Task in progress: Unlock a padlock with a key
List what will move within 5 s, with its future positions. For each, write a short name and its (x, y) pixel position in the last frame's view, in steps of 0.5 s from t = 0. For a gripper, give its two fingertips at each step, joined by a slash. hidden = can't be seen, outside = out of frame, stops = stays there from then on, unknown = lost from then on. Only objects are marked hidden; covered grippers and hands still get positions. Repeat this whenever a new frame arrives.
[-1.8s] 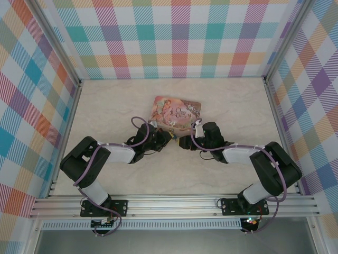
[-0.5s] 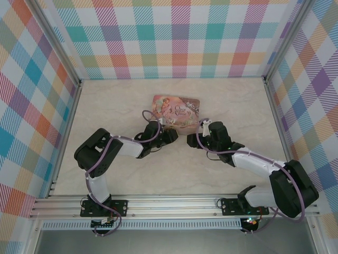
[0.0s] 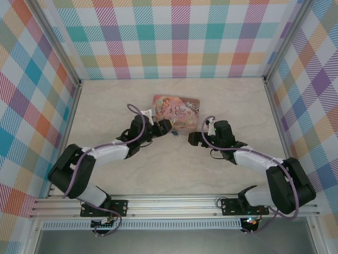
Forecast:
pink illustrated tin box: (175, 114) (173, 114) (164, 110) (164, 110) (164, 109) (165, 109) (165, 109) (167, 108) (171, 108) (175, 108) (177, 107)
small blue padlock with key: (174, 133) (173, 132) (165, 128) (165, 128) (165, 128) (166, 128) (166, 128) (168, 127) (175, 127) (181, 126) (184, 125)
robot's left gripper: (162, 122)/(170, 120) (144, 121)/(153, 117) (140, 121)/(149, 116) (137, 114)/(147, 107) (140, 117)/(150, 109) (140, 117)/(150, 110) (140, 116)/(150, 109) (140, 119)/(149, 112) (141, 110)/(153, 106) (158, 107)/(170, 103) (163, 107)/(174, 104)
robot's right gripper: (190, 134)/(205, 134) (184, 118)/(196, 120) (179, 107)/(191, 107) (172, 129)/(182, 125) (167, 128)/(174, 125) (166, 128)/(172, 126) (165, 128)/(168, 126) (170, 126)/(171, 126) (181, 125)/(181, 125) (182, 125)/(183, 125) (184, 124)/(185, 124)

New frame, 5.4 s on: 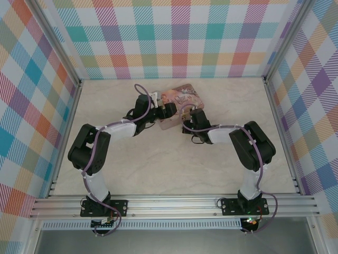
pink illustrated tin box: (179, 107) (181, 107) (181, 105) (182, 104) (184, 106) (185, 105) (187, 107) (189, 113) (190, 116) stops
small blue padlock with key: (186, 124) (189, 123) (191, 120) (192, 118) (193, 120) (196, 119) (198, 122) (197, 131) (196, 134) stops
robot's left gripper: (165, 108)/(176, 106) (167, 109)/(178, 107) (169, 109)/(180, 107) (169, 109)/(180, 107) (169, 110)/(180, 108) (165, 124)/(176, 121) (159, 119)/(171, 116) (169, 103)/(182, 102) (183, 111)/(194, 110) stops
robot's right gripper: (187, 123)/(187, 123) (190, 122)/(191, 122) (192, 118)/(193, 118) (193, 117)/(193, 117) (193, 120)/(193, 120) (200, 116)/(201, 116) (197, 122)/(197, 122) (197, 134)/(197, 134) (198, 134)/(199, 135) (203, 129)/(208, 131) (199, 132)/(204, 134)

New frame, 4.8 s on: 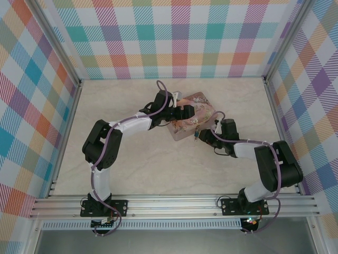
pink illustrated tin box: (190, 116) (190, 116) (191, 115) (191, 115) (190, 114) (190, 113) (190, 111) (190, 110) (190, 110) (186, 111) (181, 113)
small blue padlock with key: (196, 134) (196, 134) (196, 133) (197, 132) (198, 131) (199, 129) (201, 125) (203, 123) (209, 119) (212, 120) (205, 135)
robot's left gripper: (183, 111)/(194, 110) (183, 111)/(194, 110) (182, 111)/(194, 110) (182, 110)/(194, 110) (182, 110)/(194, 110) (183, 110)/(194, 109) (184, 109)/(195, 109) (184, 109)/(195, 109) (184, 109)/(195, 109) (179, 109)/(191, 109) (153, 108)/(166, 105)
robot's right gripper: (201, 133)/(206, 136) (198, 132)/(201, 134) (197, 132)/(199, 133) (200, 131)/(200, 132) (201, 131)/(201, 131) (202, 127)/(203, 127) (205, 124)/(205, 124) (207, 120)/(207, 121) (212, 117)/(212, 118) (216, 117)/(217, 118) (205, 138)/(205, 138)

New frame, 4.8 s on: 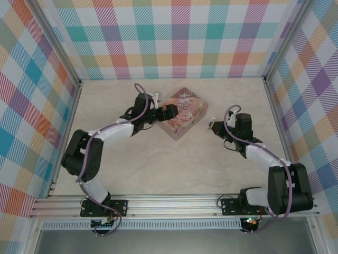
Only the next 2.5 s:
small blue padlock with key: (211, 124) (196, 152) (198, 157) stops
robot's left gripper: (164, 110)/(177, 108) (142, 114)/(155, 110) (127, 116)/(141, 111) (99, 126)/(117, 119) (96, 134)/(114, 129) (106, 125)/(124, 124)
robot's right gripper: (213, 124)/(214, 124) (199, 151)/(200, 151) (202, 147)/(209, 151) (225, 123)/(243, 127) (226, 123)/(244, 124) (225, 122)/(242, 122)

